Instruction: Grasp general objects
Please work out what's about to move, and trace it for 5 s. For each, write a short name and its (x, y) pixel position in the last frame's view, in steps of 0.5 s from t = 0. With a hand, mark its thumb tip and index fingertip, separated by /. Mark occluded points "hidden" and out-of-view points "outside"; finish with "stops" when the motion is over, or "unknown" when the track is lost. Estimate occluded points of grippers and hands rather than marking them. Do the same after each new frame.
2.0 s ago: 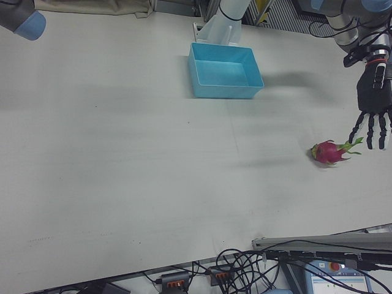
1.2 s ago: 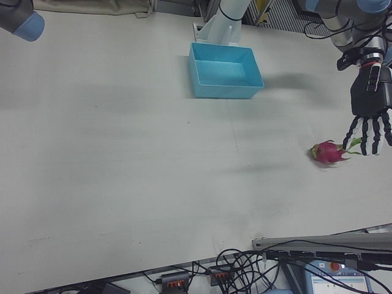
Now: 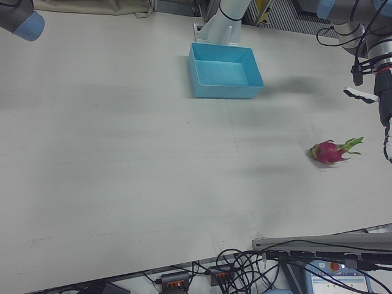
five-fingered robot hand: (344, 90)/(390, 160) (341, 88)/(388, 153) (337, 90)/(384, 148) (332, 104)/(377, 155) (327, 117)/(369, 161) (320, 122)/(361, 161) (312, 127)/(353, 161) (308, 131)/(349, 163) (306, 135)/(346, 167) (311, 140)/(346, 168) (315, 144)/(345, 168)

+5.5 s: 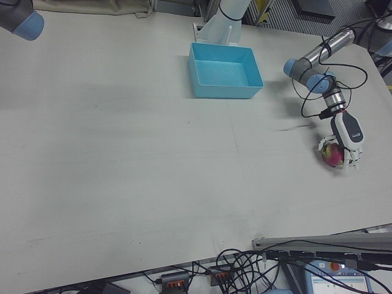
pink dragon fruit: (335, 154) (341, 151) (359, 148) (382, 142) (363, 124) (344, 106) (322, 88) (292, 67) (261, 47) (236, 30) (233, 29)
five-fingered robot hand: (319, 149)/(345, 168) (322, 143)/(351, 163) (338, 136)/(367, 159) (366, 125)/(387, 153) (357, 101)/(364, 137) (348, 77)/(341, 120) (335, 54)/(316, 103) (307, 37)/(283, 80) (279, 20)/(250, 57) (256, 7)/(223, 38) (254, 6)/(220, 37)

